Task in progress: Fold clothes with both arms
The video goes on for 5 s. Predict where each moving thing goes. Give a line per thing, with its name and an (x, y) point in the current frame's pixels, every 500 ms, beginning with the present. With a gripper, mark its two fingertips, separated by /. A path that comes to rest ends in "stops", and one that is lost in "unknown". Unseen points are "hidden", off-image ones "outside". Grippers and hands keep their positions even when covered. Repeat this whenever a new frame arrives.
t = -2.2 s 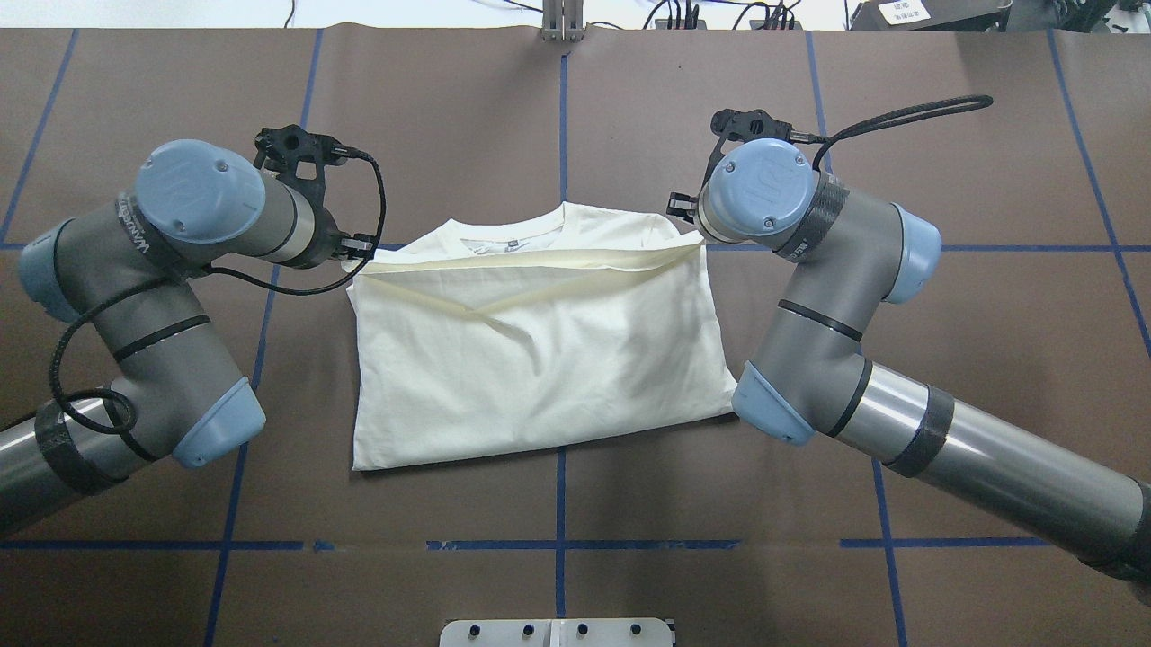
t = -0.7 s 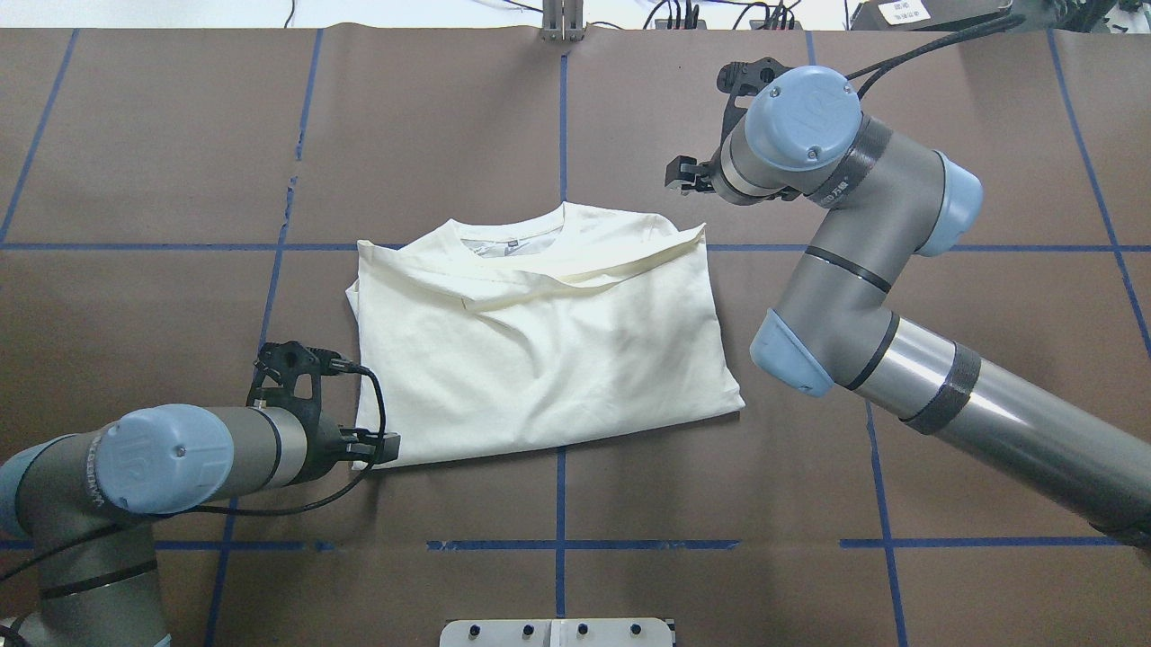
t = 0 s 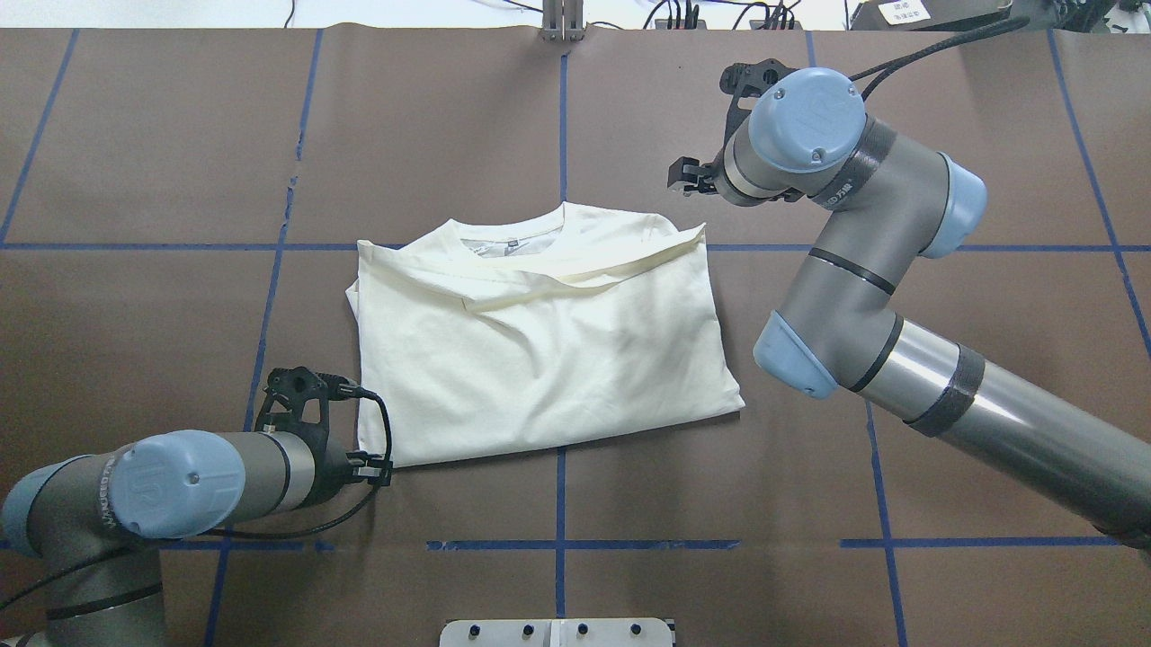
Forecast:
cream T-shirt: (541, 336) (541, 333) (517, 304) (490, 272) (474, 247) (473, 237) stops
robot's left gripper: (360, 456)/(389, 461) (365, 446)/(366, 446) (314, 329)/(316, 330) (313, 183)/(314, 183) (369, 98)/(370, 99) (333, 81)/(362, 93) (285, 82)/(339, 108) stops
robot's right gripper: (687, 190)/(754, 196) (687, 189)/(754, 196) (687, 189)/(754, 195) (685, 189)/(752, 196) (682, 189)/(749, 196) (648, 201)/(713, 211) (583, 198)/(634, 213) (584, 219)/(621, 229) (584, 232)/(617, 240) (584, 241)/(614, 248) (597, 249)/(598, 250)

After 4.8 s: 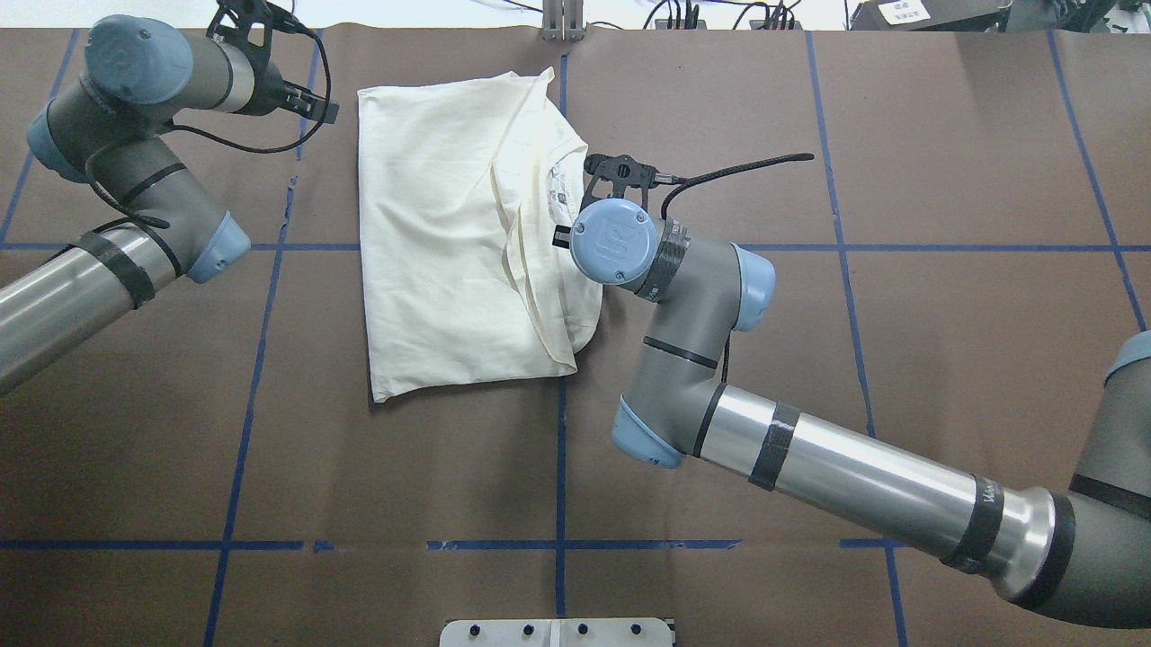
cream T-shirt: (473, 237) (485, 243) (539, 263) (556, 270) (556, 270) (556, 270) (557, 270) (559, 270) (564, 273) (572, 278) (577, 282)
robot's right gripper: (594, 247)/(602, 248) (607, 253)/(608, 253) (670, 291)/(671, 291) (660, 295)/(686, 298) (609, 330)/(676, 325) (596, 394)/(652, 375) (618, 417)/(655, 401) (636, 403)/(638, 403) (649, 396)/(651, 395) (683, 417)/(689, 417) (659, 392)/(714, 385)

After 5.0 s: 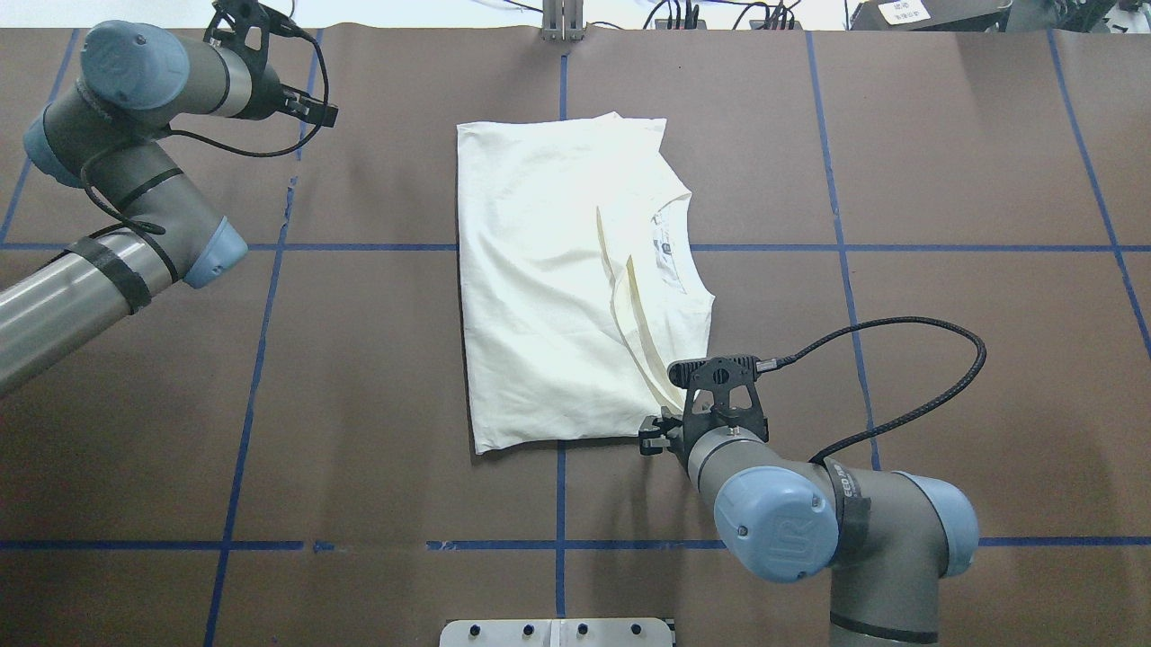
robot's left gripper: (280, 87)/(334, 113) (280, 87)/(334, 113) (280, 90)/(334, 115) (279, 93)/(333, 119) (279, 94)/(333, 120) (279, 94)/(333, 120) (280, 95)/(333, 121) (281, 96)/(334, 121) (279, 97)/(333, 123) (283, 94)/(336, 119) (309, 108)/(363, 126)
robot's right gripper: (660, 396)/(712, 389) (623, 347)/(691, 334) (598, 278)/(655, 272) (615, 268)/(641, 266) (610, 265)/(628, 264) (619, 264)/(620, 264) (640, 252)/(640, 252) (676, 254)/(676, 254) (682, 251)/(690, 250) (646, 212)/(707, 207) (625, 201)/(689, 206)

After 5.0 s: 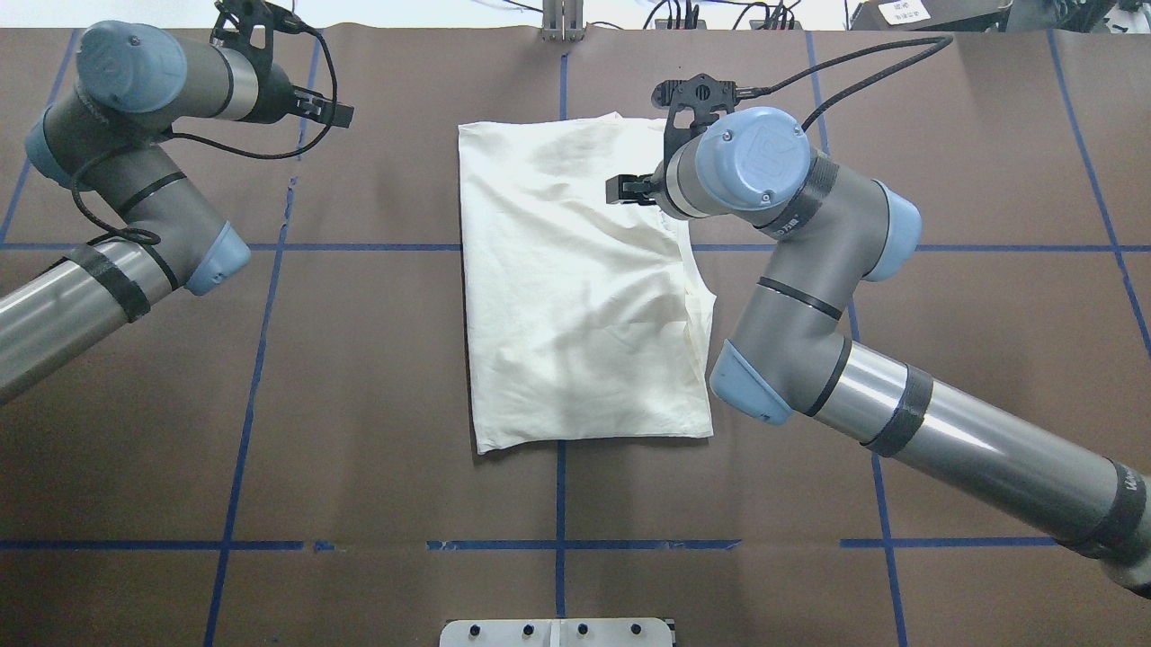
robot's left gripper: (306, 104)/(360, 124) (359, 193)/(412, 198) (402, 338)/(454, 327) (446, 423)/(487, 399) (463, 440)/(501, 417) (471, 450)/(509, 427) (478, 457)/(515, 436) (485, 452)/(511, 436) (491, 446)/(506, 438) (498, 440)/(499, 439) (504, 438)/(505, 438)
robot's right gripper: (624, 199)/(689, 203) (678, 251)/(736, 273) (712, 284)/(765, 319) (716, 281)/(769, 317) (718, 279)/(770, 316) (718, 280)/(770, 316) (719, 279)/(772, 315) (720, 278)/(772, 314) (720, 279)/(772, 315) (706, 296)/(755, 330) (670, 328)/(712, 359)

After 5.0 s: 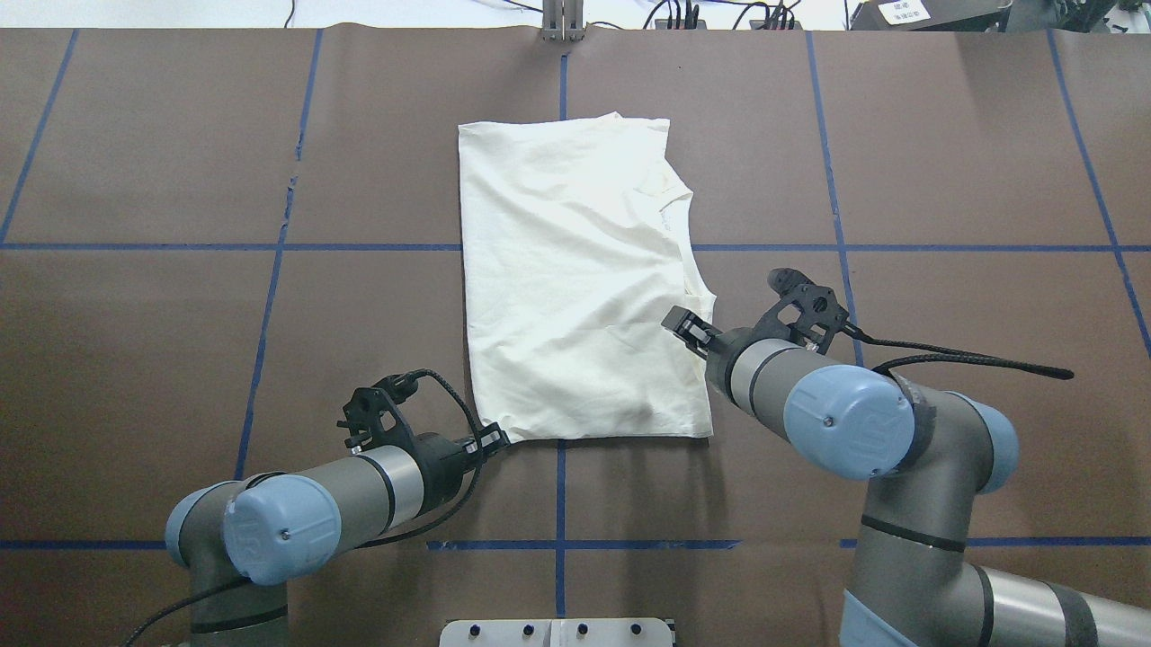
cream T-shirt: (581, 282) (581, 282) (581, 282) (581, 282) (581, 282) (581, 282) (581, 282) (581, 282) (576, 292) (577, 345) (576, 367)
robot's left gripper: (503, 438)/(505, 438) (506, 437)/(507, 437) (506, 439)/(507, 438) (506, 440)/(507, 439) (506, 440)/(507, 439) (507, 440)/(508, 439) (507, 440)/(508, 440) (508, 440)/(508, 439) (509, 438)/(510, 438) (488, 446)/(489, 445) (479, 409)/(481, 408)
robot's right gripper: (673, 325)/(715, 356) (661, 358)/(708, 388) (668, 357)/(716, 385) (673, 356)/(719, 382) (674, 356)/(715, 379) (668, 353)/(704, 373) (664, 352)/(697, 371) (678, 357)/(679, 358) (675, 347)/(676, 348) (708, 360)/(709, 361) (678, 363)/(680, 364)

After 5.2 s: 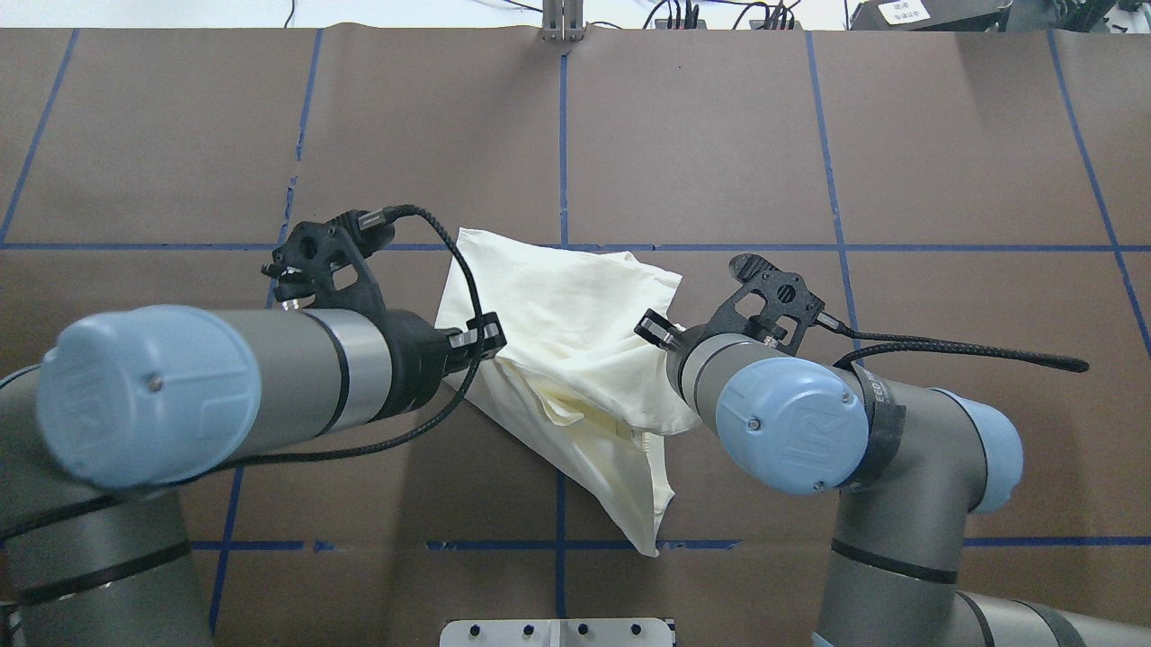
cream T-shirt: (574, 365) (568, 348) (563, 332) (564, 332) (565, 332) (565, 331) (565, 329) (565, 329) (564, 331) stops
robot's left gripper: (483, 345)/(485, 344) (493, 233)/(495, 232) (490, 211)/(491, 210) (483, 221)/(484, 221) (447, 224)/(502, 226) (442, 243)/(492, 274) (452, 262)/(482, 311) (458, 293)/(480, 343) (470, 326)/(489, 378) (452, 362)/(463, 416) (450, 394)/(454, 449)
robot's right gripper: (670, 341)/(672, 342) (658, 298)/(660, 299) (663, 282)/(664, 283) (667, 285)/(671, 287) (647, 254)/(687, 274) (640, 230)/(705, 258) (662, 227)/(731, 250) (670, 229)/(738, 252) stops

